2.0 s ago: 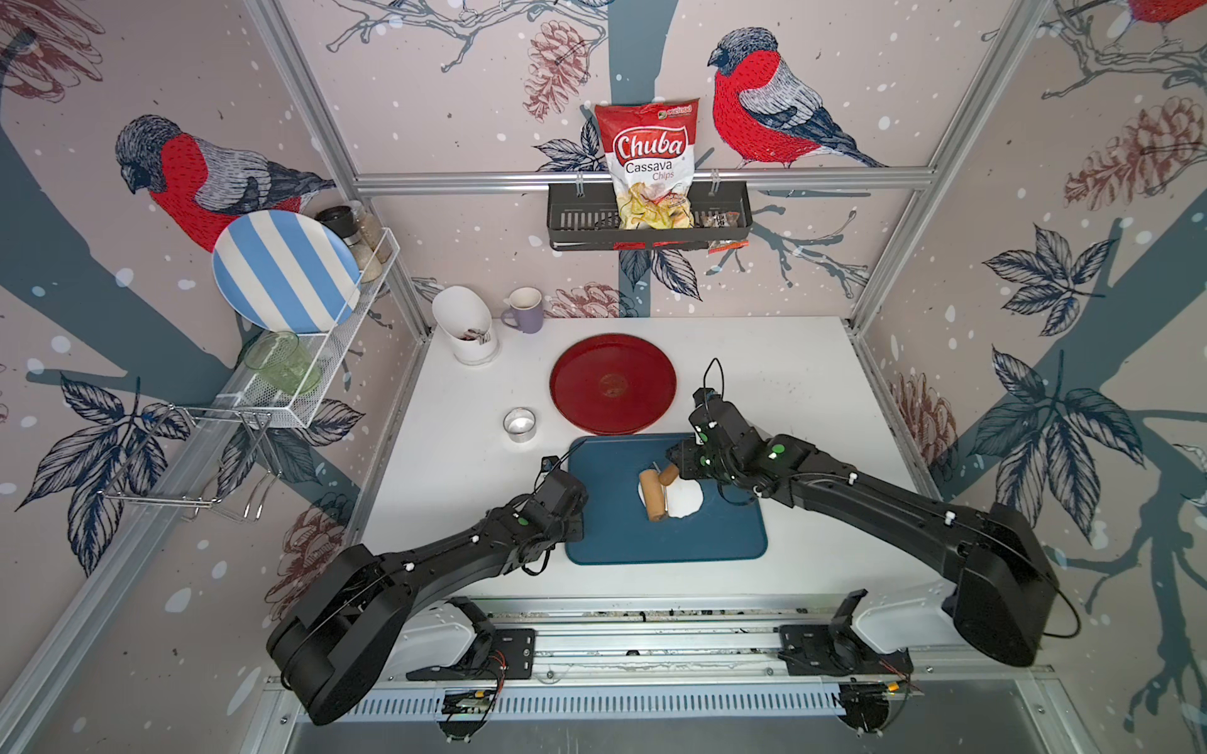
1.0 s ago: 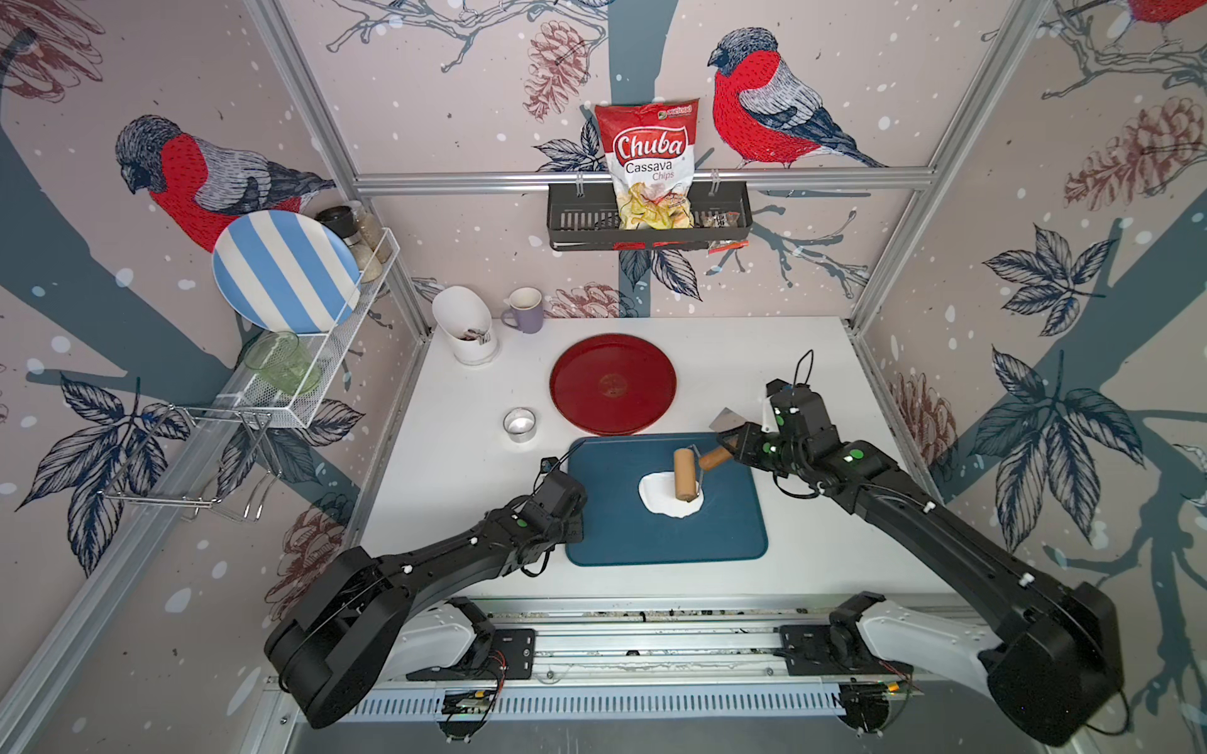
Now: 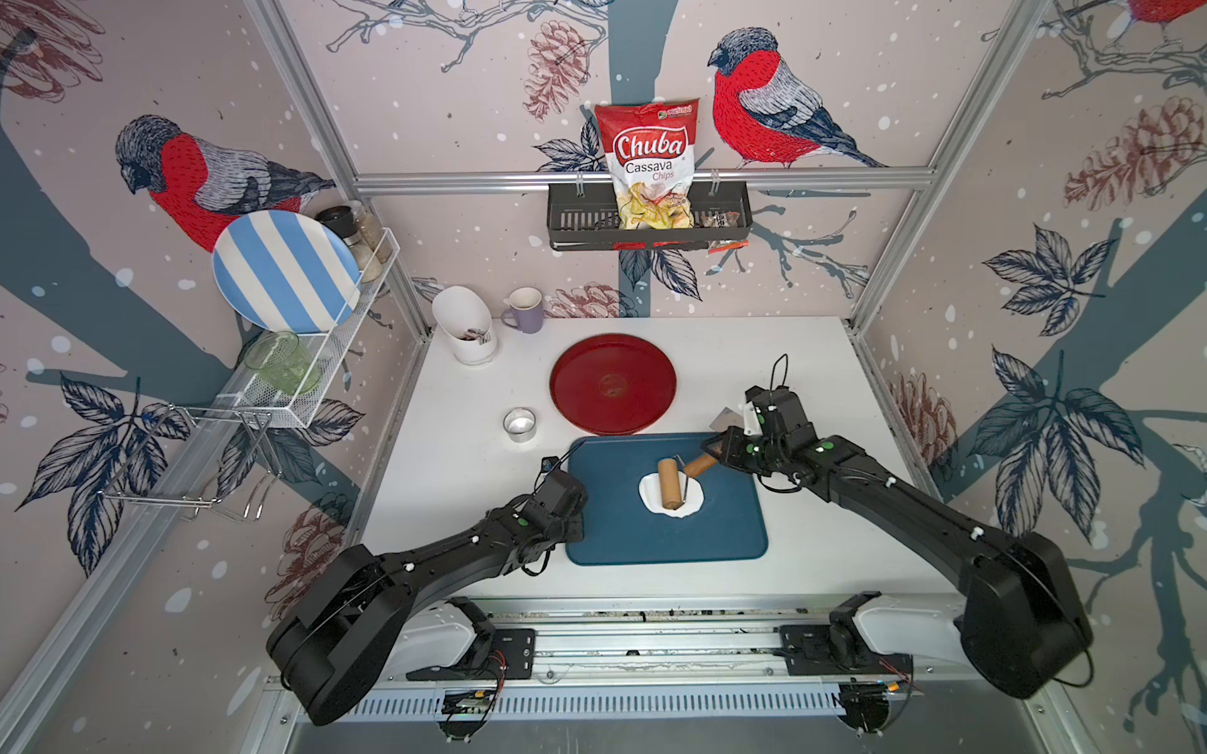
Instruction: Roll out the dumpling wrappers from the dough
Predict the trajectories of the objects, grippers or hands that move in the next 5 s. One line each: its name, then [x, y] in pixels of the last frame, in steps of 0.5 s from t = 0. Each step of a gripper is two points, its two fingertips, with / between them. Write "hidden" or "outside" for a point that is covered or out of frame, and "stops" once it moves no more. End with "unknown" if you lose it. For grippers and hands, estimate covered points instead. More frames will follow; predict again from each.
wooden dough roller: [690, 475] [673, 475] [660, 477] [686, 474] [710, 475] [707, 486] [698, 486] [711, 485] [708, 482] [686, 473] [688, 472]
robot's right gripper: [710, 449]/[716, 451] [680, 446]/[686, 447] [673, 447]/[679, 447] [698, 427]/[704, 428] [731, 453]/[737, 454] [727, 460]/[733, 462] [717, 460]/[722, 462] [732, 458]/[738, 460] [721, 457]/[727, 459] [709, 440]/[715, 442] [696, 445]/[701, 447]

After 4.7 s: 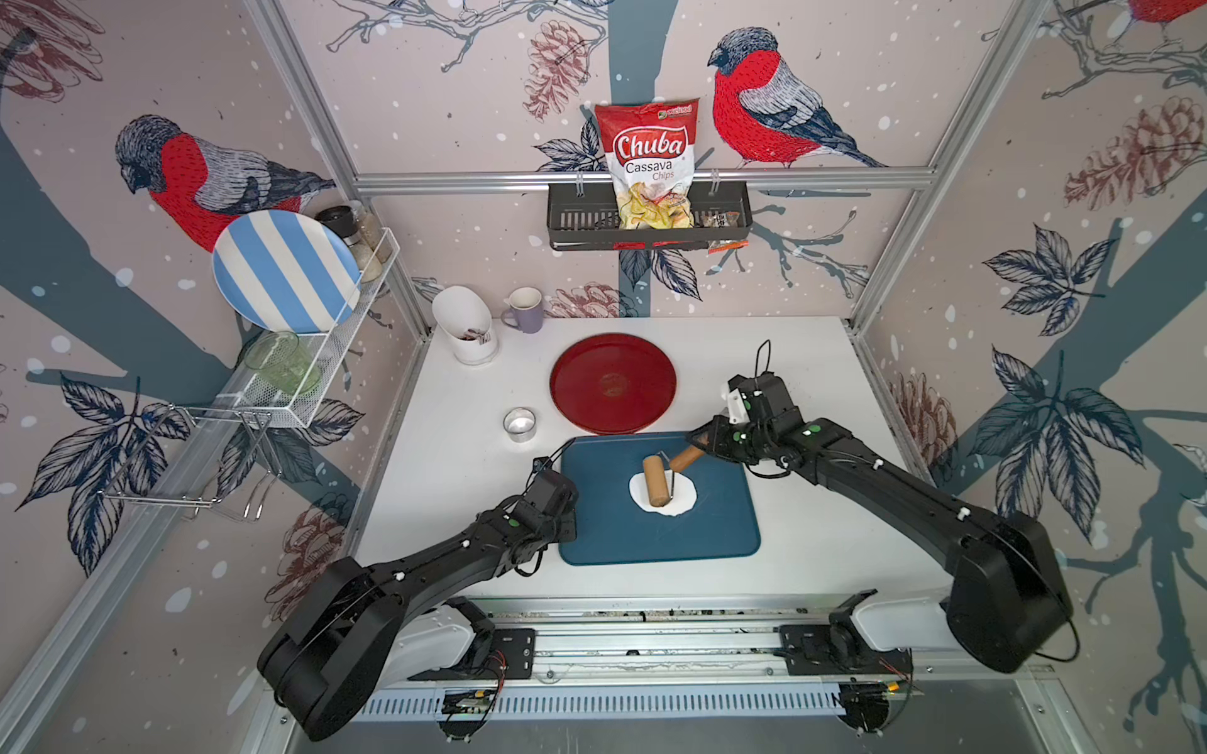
wooden dough roller: [675, 469] [694, 473] [698, 469] [693, 463] [695, 470] [710, 459] [733, 435] [743, 389] [730, 377] stops
robot's left gripper: [561, 517]/[562, 517] [561, 517]/[562, 517] [561, 517]/[562, 517] [561, 517]/[562, 517] [561, 517]/[562, 517] [560, 518]/[562, 517] [543, 516]/[569, 513] [533, 497]/[576, 490] [529, 488]/[573, 481] [519, 481]/[563, 470] [513, 471]/[557, 458]
robot's right gripper: [695, 440]/[700, 442] [707, 447]/[712, 449] [748, 457]/[754, 460] [705, 432]/[711, 434] [706, 444]/[711, 446] [744, 455]/[750, 457] [755, 423]/[760, 426] [771, 368]/[776, 372] [752, 357]/[755, 361] [746, 360]/[758, 373] [767, 362]/[784, 380]

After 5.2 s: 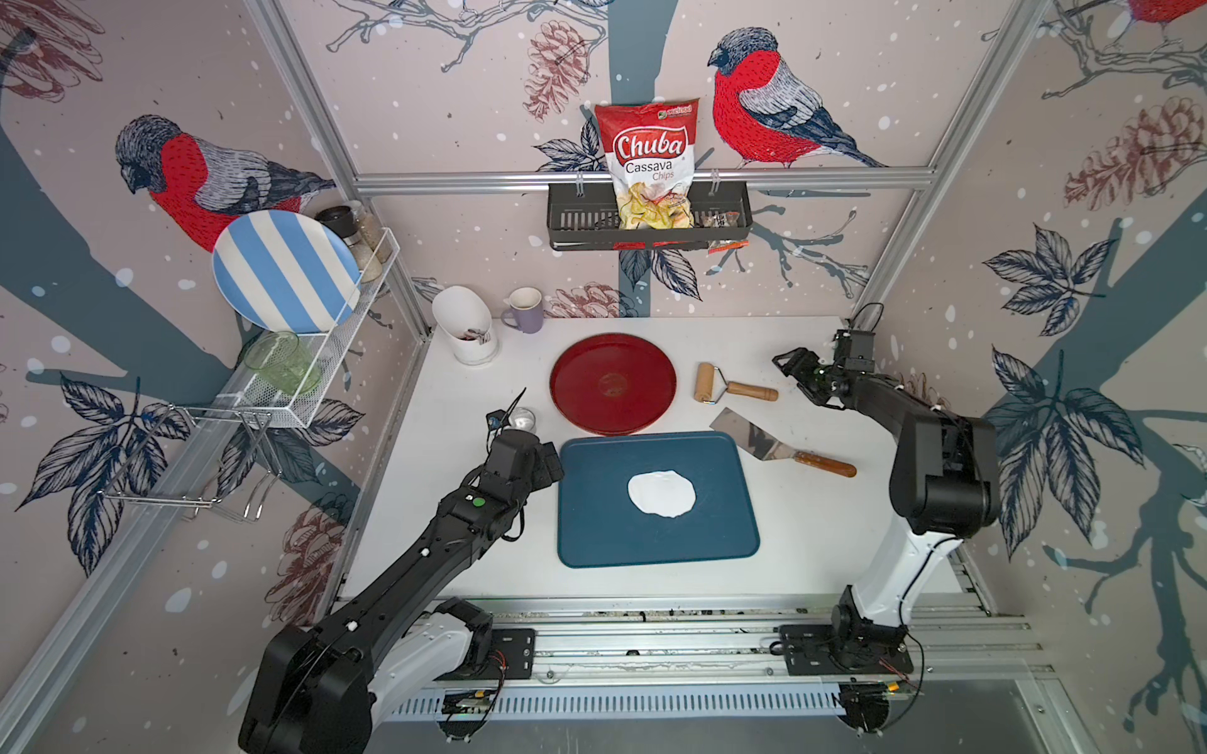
metal ring cutter: [521, 424] [521, 424] [521, 424] [521, 424] [521, 424] [519, 422] [558, 420] [621, 450] [654, 467] [667, 473] [670, 478]
robot's left gripper: [508, 464]/[552, 450] [493, 458]/[530, 441] [490, 444]/[516, 428] [496, 436]/[513, 427] [499, 429]/[508, 424] [504, 426]/[505, 425] [541, 421]/[542, 421] [606, 444]/[607, 444] [639, 461]/[640, 461] [655, 463]/[656, 464] [656, 466]/[658, 466]
robot's right gripper: [777, 362]/[797, 382] [752, 369]/[778, 382] [722, 395]/[749, 396] [723, 394]/[750, 393] [722, 396]/[748, 395] [721, 396]/[747, 396] [704, 403]/[734, 400] [691, 444]/[715, 442] [689, 464]/[709, 464] [686, 466]/[702, 467] [689, 466]/[698, 467]

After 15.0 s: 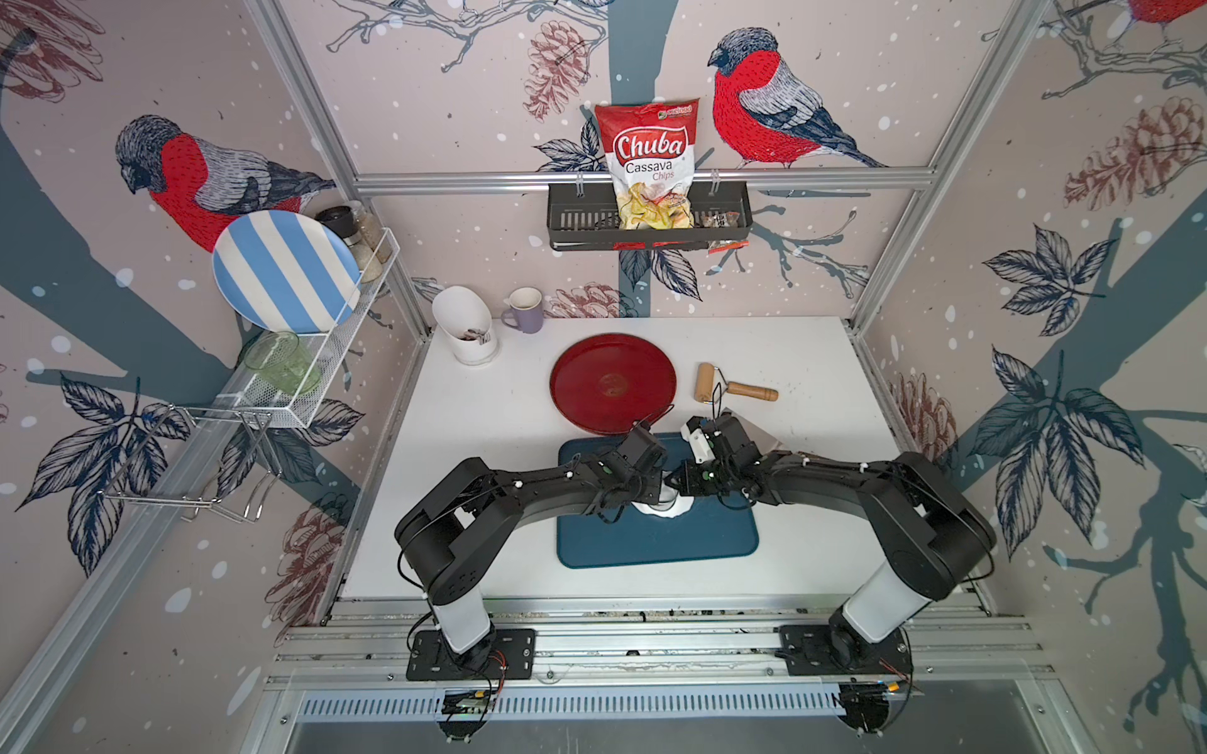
metal ring cutter: [660, 492] [666, 492] [658, 492] [658, 493] [658, 495] [655, 493] [647, 488] [614, 479] [586, 469] stops
robot's left gripper: [646, 488]/[647, 488] [650, 487]/[652, 487] [644, 486]/[645, 486] [644, 488]/[645, 488] [644, 487]/[645, 488] [642, 483]/[643, 483] [631, 478]/[632, 478] [597, 473]/[598, 473] [572, 465]/[573, 465] [566, 466]/[578, 465] [557, 456]/[585, 453]
robot's right gripper: [674, 486]/[675, 486] [679, 486]/[679, 486] [671, 482]/[672, 482] [673, 486]/[674, 486] [674, 485]/[675, 485] [673, 481]/[674, 481] [675, 463]/[689, 464] [686, 450]/[713, 452] [694, 446]/[735, 450] [708, 441]/[749, 447] [708, 448]/[748, 455]

